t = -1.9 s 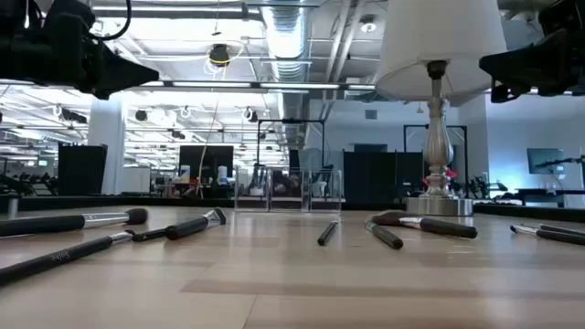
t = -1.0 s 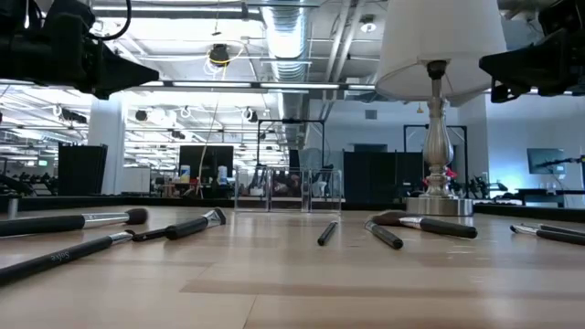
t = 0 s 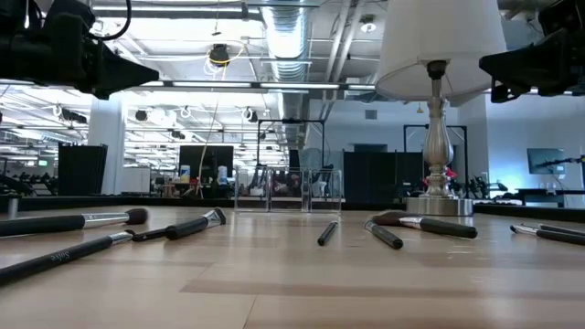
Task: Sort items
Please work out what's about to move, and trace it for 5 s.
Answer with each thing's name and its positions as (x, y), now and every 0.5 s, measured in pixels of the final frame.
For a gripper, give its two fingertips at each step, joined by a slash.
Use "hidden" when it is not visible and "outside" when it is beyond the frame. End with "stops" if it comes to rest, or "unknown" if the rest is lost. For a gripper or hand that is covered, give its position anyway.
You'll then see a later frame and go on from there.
robot's left gripper: (158, 76)/(158, 76) (158, 76)/(158, 76) (158, 76)/(158, 76) (158, 76)/(158, 76) (158, 76)/(158, 76) (158, 76)/(158, 75) (158, 76)/(158, 76) (158, 75)/(158, 75) (158, 70)/(158, 69) (153, 27)/(152, 26) (163, 7)/(163, 6)

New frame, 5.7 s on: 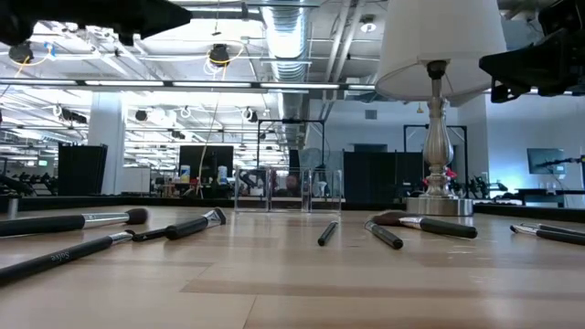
thin black makeup brush: (559, 229) (559, 229) (559, 229) (559, 229) (559, 229) (559, 229) (559, 229) (559, 229) (559, 229) (565, 229) (579, 229)
robot's left gripper: (190, 17)/(192, 14) outside outside (228, 30)/(229, 25) (234, 50)/(235, 45) (229, 66)/(230, 63) (230, 77)/(233, 75) (229, 80)/(231, 78) (228, 85)/(229, 83) (220, 102)/(222, 100) (221, 101)/(223, 98)
robot's right gripper: (481, 64)/(481, 64) (481, 57)/(481, 57) (470, 65)/(470, 65) (469, 60)/(469, 60) (468, 48)/(468, 48) (466, 27)/(466, 27) (417, 17)/(415, 29) (450, 116)/(460, 123) (522, 194)/(537, 191) (549, 223)/(562, 218) (517, 157)/(531, 158)

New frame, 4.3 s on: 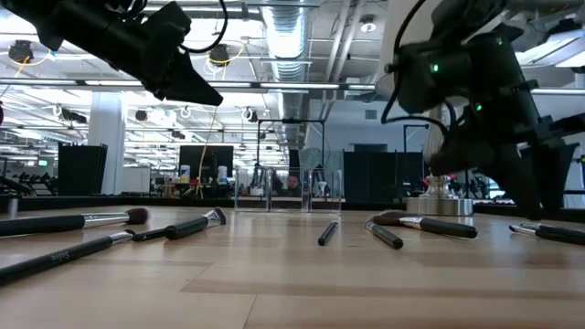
thin black makeup brush: (559, 229) (573, 229) (582, 228) hidden hidden (515, 226) (476, 224) (464, 225) stops
small black brush with silver ferrule: (552, 235) (552, 235) (552, 235) (552, 235) (552, 235) (551, 235) (543, 235) (532, 234) stops
robot's left gripper: (220, 102)/(222, 100) (221, 100)/(222, 99) (221, 101)/(223, 98) (221, 101)/(223, 98) (221, 100)/(223, 98) (235, 91)/(236, 85) (315, 139)/(317, 132) (347, 140)/(350, 132) (320, 85)/(322, 77) (295, 89)/(297, 83) (294, 86)/(296, 79)
robot's right gripper: (540, 220)/(556, 215) (555, 176)/(567, 171) outside (581, 234)/outside (560, 232)/(562, 232) (481, 223)/(482, 223) (439, 217)/(439, 217) (408, 208)/(408, 208) (421, 153)/(427, 154) (442, 197)/(449, 197) (438, 158)/(443, 158)

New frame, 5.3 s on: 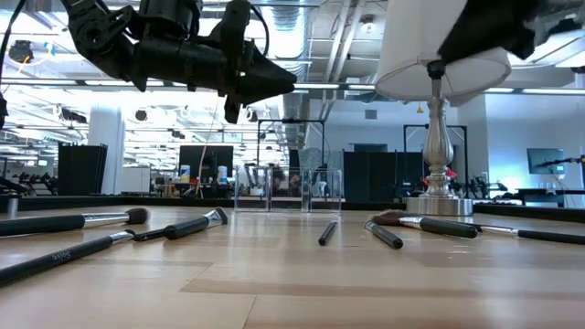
thin black makeup brush: (464, 225) (464, 225) (464, 225) (464, 225) (464, 225) (464, 225) (464, 225) (464, 225) (460, 221) (440, 194) (391, 116)
robot's left gripper: (294, 86)/(296, 80) (294, 86)/(296, 80) (294, 87)/(296, 80) (294, 87)/(296, 80) (294, 86)/(296, 80) (294, 86)/(296, 79) (294, 86)/(296, 79) (294, 86)/(296, 79) (294, 86)/(296, 79) (315, 145)/(317, 138) (333, 121)/(337, 109)
robot's right gripper: (441, 55)/(444, 61) (445, 65)/(447, 70) (427, 124)/(439, 126) (460, 189)/(474, 187) (472, 132)/(480, 139) (431, 176)/(439, 179) (442, 218)/(449, 218) (443, 233)/(452, 230) (447, 233)/(448, 232) (425, 195)/(426, 195) (366, 105)/(367, 105)

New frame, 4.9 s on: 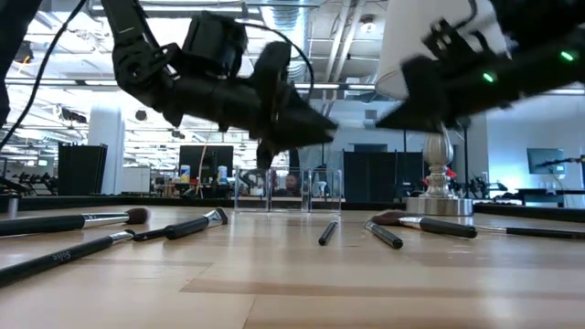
thin black makeup brush: (399, 127) (363, 73) (339, 40) (332, 38) (325, 36) (320, 43) (294, 72) (238, 123) (241, 164) (239, 164) (241, 169)
robot's left gripper: (334, 136)/(337, 126) (320, 44)/(324, 26) (312, 51)/(316, 35) (308, 37)/(312, 22) (306, 30)/(309, 17) (307, 21)/(308, 20) (303, 53)/(303, 51) (241, 100)/(241, 100) (247, 146)/(249, 146) (246, 115)/(252, 114) (228, 59)/(233, 55)
robot's right gripper: (375, 125)/(376, 125) (339, 58)/(340, 58) (320, 28)/(321, 28) (318, 34)/(318, 35) (314, 34)/(314, 34) (309, 40)/(311, 42) (334, 43)/(341, 44) (352, 46)/(359, 47) (340, 67)/(346, 68) (361, 61)/(368, 68) (448, 136)/(446, 138)

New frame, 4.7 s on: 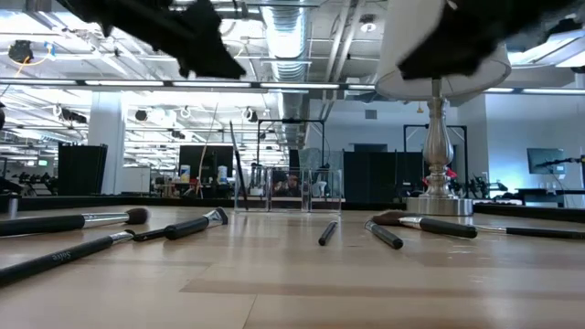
small black brush with silver ferrule: (527, 231) (527, 231) (531, 230) (535, 230) (538, 230) (539, 231) (541, 231) (540, 231) (539, 231) (476, 164) (412, 97)
robot's left gripper: (239, 76)/(244, 73) (227, 67)/(232, 63) (229, 66)/(234, 61) (231, 59)/(236, 53) (231, 59)/(236, 53) (231, 59)/(236, 53) (231, 61)/(236, 55) (238, 84)/(244, 79) (244, 71)/(249, 64) (287, 107)/(290, 97) (315, 85)/(317, 73)
robot's right gripper: (400, 72)/(403, 80) (485, 161)/(479, 167) (518, 208)/(508, 211) (507, 230)/(504, 228) (518, 227)/(514, 228) (509, 156)/(496, 167) (522, 214)/(518, 221) (513, 242)/(510, 240) (509, 240)/(509, 240) (451, 189)/(451, 189) (339, 48)/(339, 49)

